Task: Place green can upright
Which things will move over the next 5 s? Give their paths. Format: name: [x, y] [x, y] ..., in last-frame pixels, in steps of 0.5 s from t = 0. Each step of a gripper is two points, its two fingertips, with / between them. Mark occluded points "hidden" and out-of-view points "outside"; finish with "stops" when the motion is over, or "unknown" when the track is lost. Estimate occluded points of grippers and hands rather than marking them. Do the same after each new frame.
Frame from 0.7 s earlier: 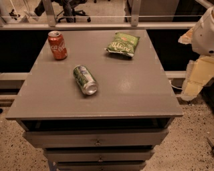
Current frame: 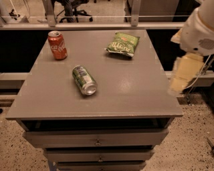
green can: [85, 80] [85, 80] [85, 80] [85, 80] [85, 80] [85, 80] [85, 80] [85, 80] [85, 80] [86, 80] [90, 74]
robot gripper: [172, 93]/[172, 40] [143, 84]/[152, 39] [115, 76]/[133, 38] [108, 77]/[129, 40] [87, 78]/[116, 45] [63, 77]/[103, 53] [55, 79]/[98, 57] [55, 81]/[98, 60] [61, 82]/[103, 61] [71, 84]/[100, 68] [78, 78]/[98, 66]

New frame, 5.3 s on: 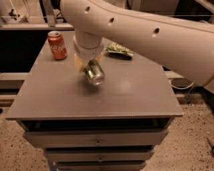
green can: [92, 69] [103, 55] [109, 44] [111, 46] [112, 56] [106, 65] [102, 69] [104, 72] [106, 75] [106, 76] [105, 77]
robot gripper: [81, 72]/[100, 60] [91, 54]/[108, 44] [96, 40]/[108, 32] [99, 42]/[109, 32] [100, 53]/[109, 40] [95, 65]/[104, 49] [92, 72]/[100, 54] [94, 75]/[101, 56] [97, 77]/[103, 58] [106, 81]/[114, 53] [115, 86]/[124, 47]

